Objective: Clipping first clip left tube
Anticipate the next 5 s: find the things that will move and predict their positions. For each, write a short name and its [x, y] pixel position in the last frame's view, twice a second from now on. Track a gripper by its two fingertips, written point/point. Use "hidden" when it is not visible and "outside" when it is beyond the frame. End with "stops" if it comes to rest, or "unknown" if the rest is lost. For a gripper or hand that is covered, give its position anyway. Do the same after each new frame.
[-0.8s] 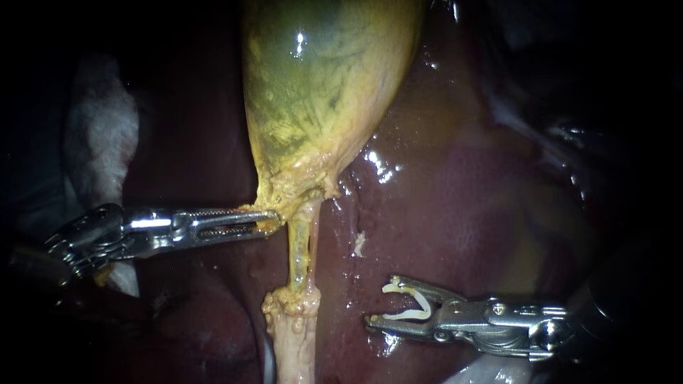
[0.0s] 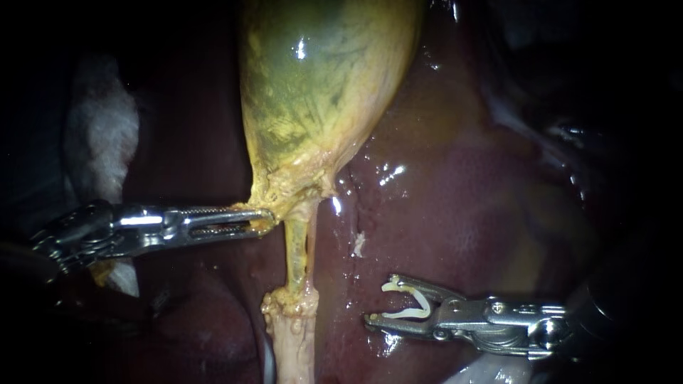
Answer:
white surgical clip: [409, 301] [374, 297] [339, 292] [303, 286] [302, 279] [304, 271] [303, 276] [301, 276] stops
yellow duct: [296, 253] [289, 252] [282, 251] [276, 251] [276, 251] [276, 252] [283, 252] stops
left gripper: [274, 219]/[270, 226] [263, 212]/[257, 214] [251, 205]/[244, 203] [242, 199]/[234, 193] [243, 201]/[235, 194] [244, 203]/[236, 196] [250, 208]/[241, 200] [253, 210]/[245, 202] stops
right gripper: [392, 279]/[365, 319] [356, 274]/[328, 317] [320, 269]/[291, 314] [286, 261]/[254, 310] [286, 256]/[258, 301] [288, 249]/[263, 290] [293, 252]/[262, 289] [295, 252]/[261, 286] [295, 253]/[262, 284] [295, 256]/[264, 278] [293, 259]/[265, 270]

